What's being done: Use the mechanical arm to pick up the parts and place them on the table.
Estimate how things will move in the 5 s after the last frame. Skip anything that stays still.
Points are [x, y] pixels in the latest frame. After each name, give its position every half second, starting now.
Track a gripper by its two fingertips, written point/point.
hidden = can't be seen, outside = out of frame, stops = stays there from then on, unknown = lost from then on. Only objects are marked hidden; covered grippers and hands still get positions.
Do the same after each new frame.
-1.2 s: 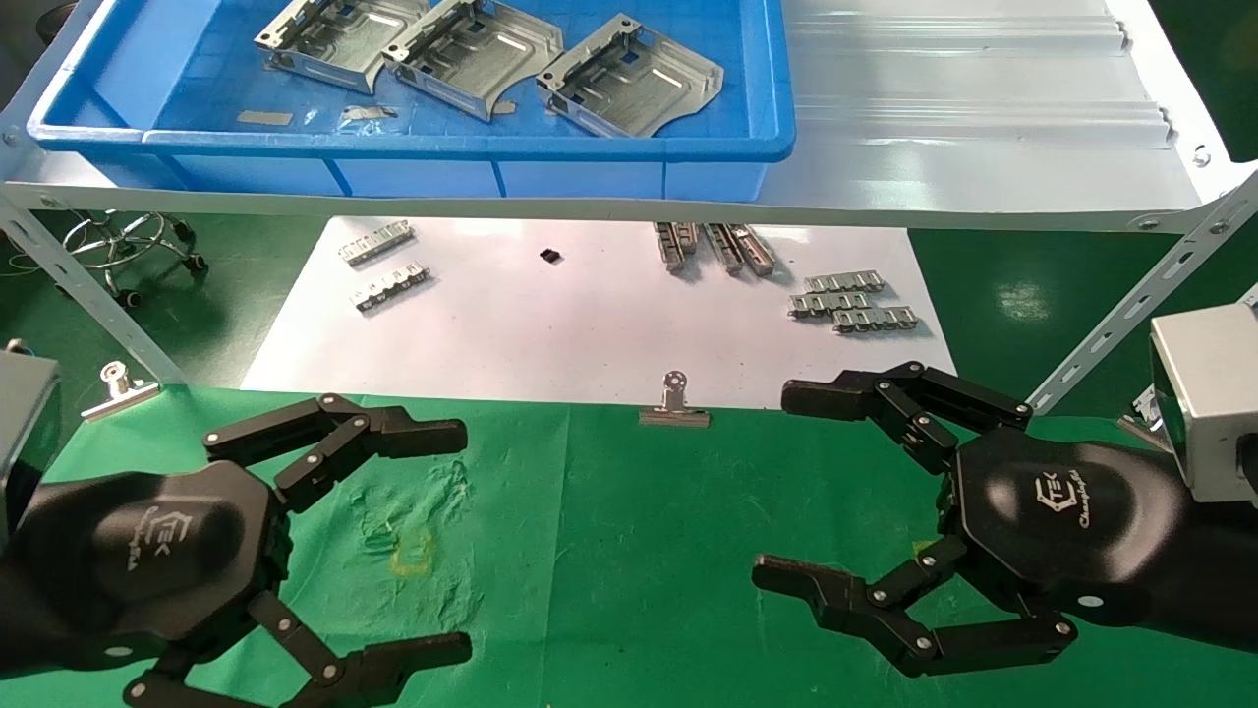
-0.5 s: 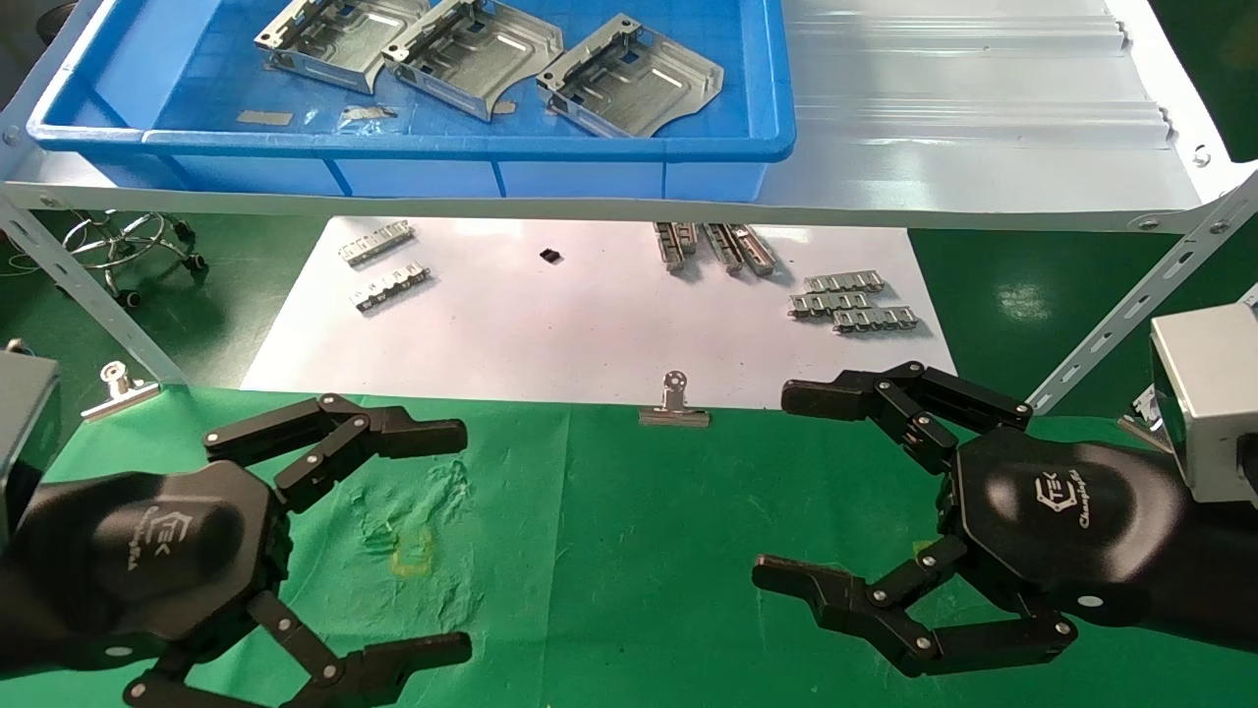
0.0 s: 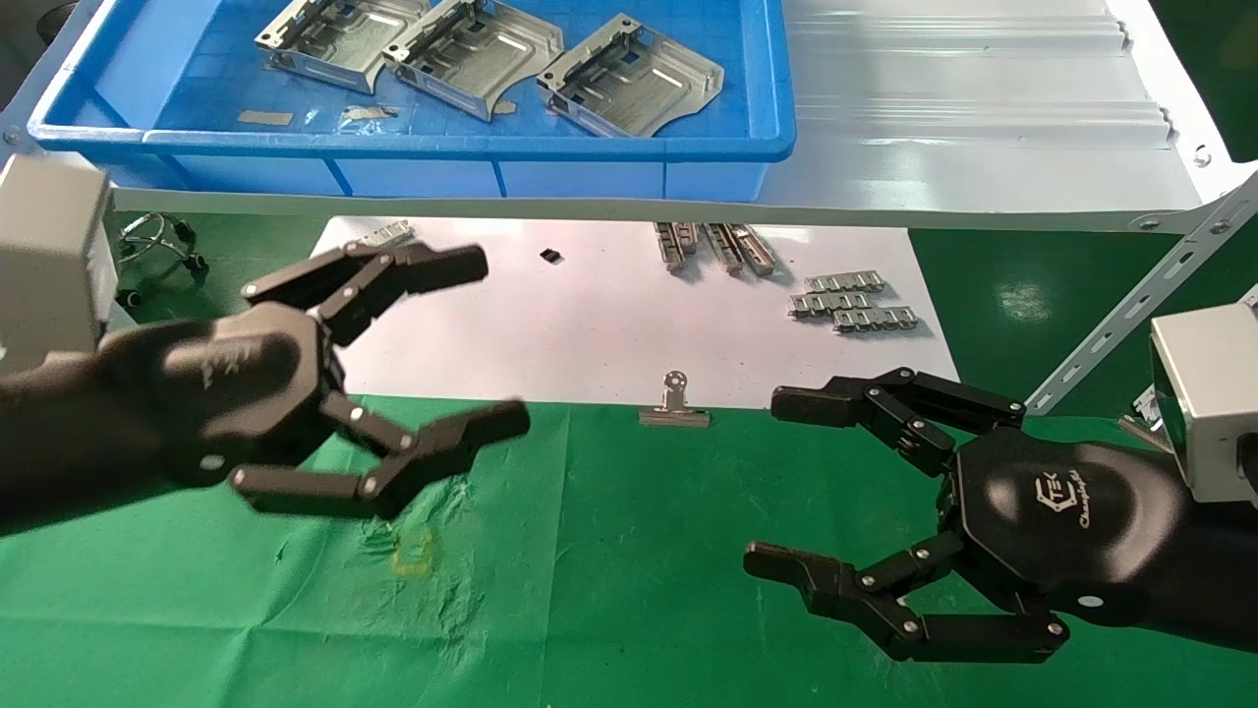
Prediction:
stamped metal bracket: [631, 77] [631, 77] [631, 77] [631, 77] [631, 77] [631, 77] [625, 63] [608, 41] [552, 63] [458, 252] [378, 525]
robot's left gripper: [497, 403]/[465, 279] [576, 140]/[519, 57] [621, 86]/[566, 12] [607, 74]/[549, 9] [602, 76]/[550, 22] [595, 78]/[565, 48] [583, 59]/[572, 49] [566, 2]/outside [523, 37]/[517, 23] [417, 203]/[414, 185] [376, 503]/[379, 487]
robot's right gripper: [699, 562]/[721, 411] [686, 529]/[701, 431] [682, 492]/[687, 460] [682, 480]/[684, 471] stops

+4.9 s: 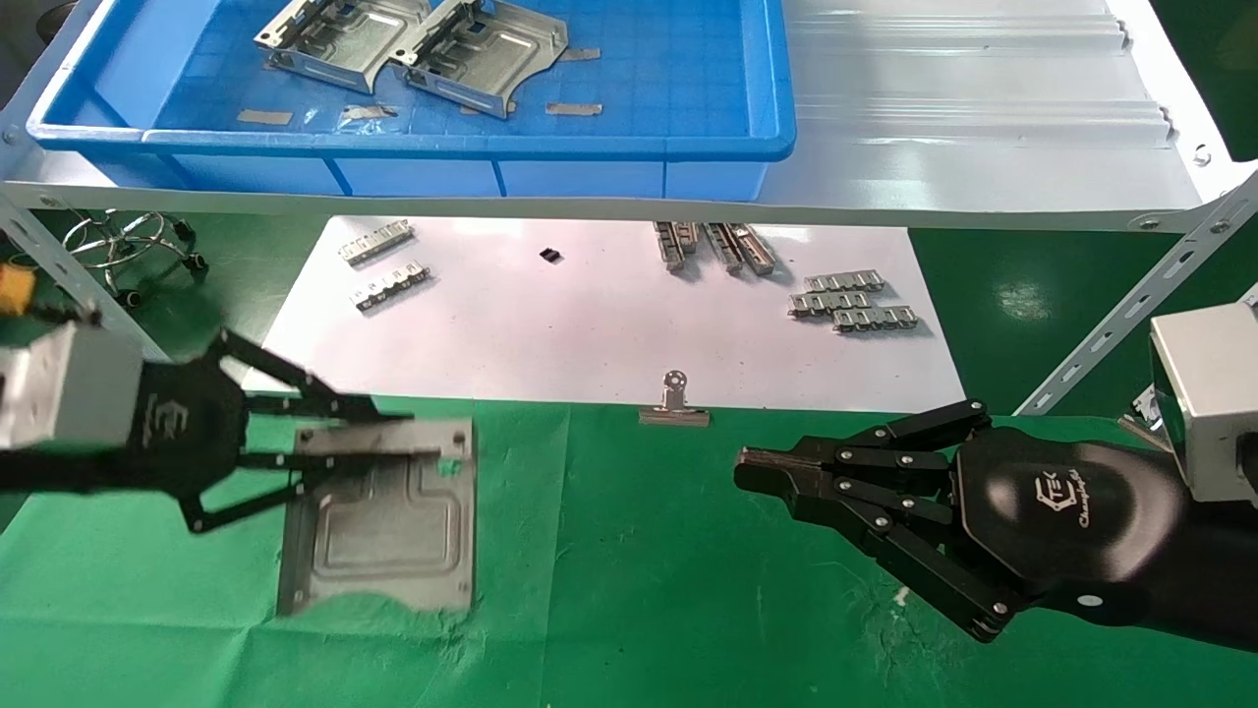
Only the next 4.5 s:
stamped metal bracket: [379, 513] [374, 574] [395, 570] stops
robot's left gripper: [382, 462]/[384, 445] [380, 539]/[383, 525] [396, 539]/[399, 526] [396, 532]/[399, 514] [398, 566]/[407, 514] [430, 585]/[437, 488] [447, 599]/[449, 474] [444, 622]/[445, 474] [422, 668]/[430, 490] [418, 675]/[428, 492]
robot's right gripper: [682, 480]/[684, 472] [682, 480]/[684, 472] [682, 480]/[684, 472] [682, 480]/[684, 472] [682, 480]/[684, 472] [682, 486]/[685, 465] [683, 514]/[695, 442] [695, 553]/[715, 416] [704, 571]/[727, 406] [705, 572]/[728, 405]

